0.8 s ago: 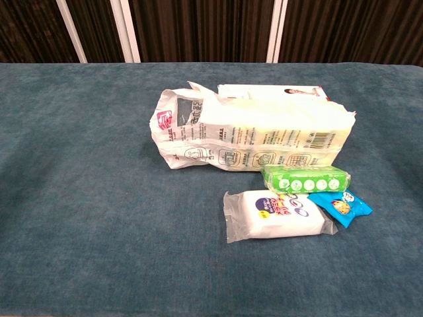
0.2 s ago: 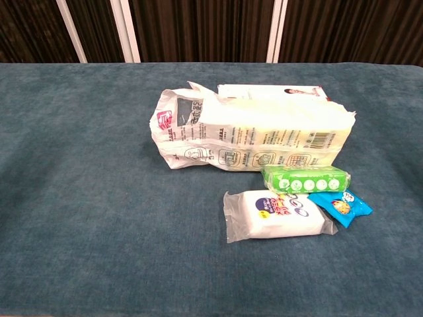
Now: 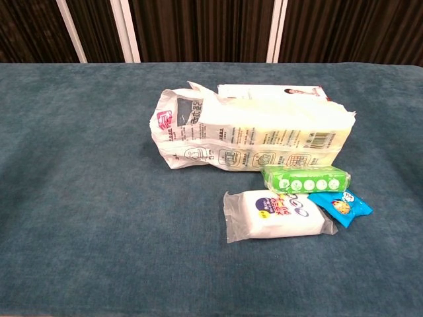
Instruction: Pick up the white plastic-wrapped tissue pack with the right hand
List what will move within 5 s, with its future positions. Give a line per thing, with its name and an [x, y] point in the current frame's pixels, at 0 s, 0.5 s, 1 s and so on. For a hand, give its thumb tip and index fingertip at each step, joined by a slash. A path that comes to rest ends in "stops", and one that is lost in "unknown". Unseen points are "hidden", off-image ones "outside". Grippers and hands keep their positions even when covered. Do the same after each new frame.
white plastic-wrapped tissue pack: [250, 131] [250, 131] [250, 131] [250, 131] [249, 131] [249, 130] [249, 132] [254, 136] [257, 134] [261, 124] [277, 77]
green wrapped pack: [307, 180] [307, 180] [307, 180] [307, 180] [307, 180] [307, 180] [307, 180] [307, 181] [306, 187] [304, 192] [304, 192]
white sponge in clear wrapper: [278, 215] [278, 215] [278, 215] [278, 215] [278, 215] [278, 215] [278, 215] [279, 217] [272, 220] [266, 223] [266, 223]
blue cookie packet: [341, 205] [341, 205] [341, 205] [341, 205] [341, 205] [341, 205] [341, 205] [342, 207] [344, 217] [346, 226] [346, 227]
five-fingered robot hand: outside outside [422, 142]/[395, 68] [379, 153]/[342, 81] [318, 161]/[278, 93] [286, 156]/[252, 94] [278, 160]/[245, 102] [283, 166]/[249, 111] [276, 160]/[255, 110] [270, 148]/[261, 100] [282, 94]/[285, 39]

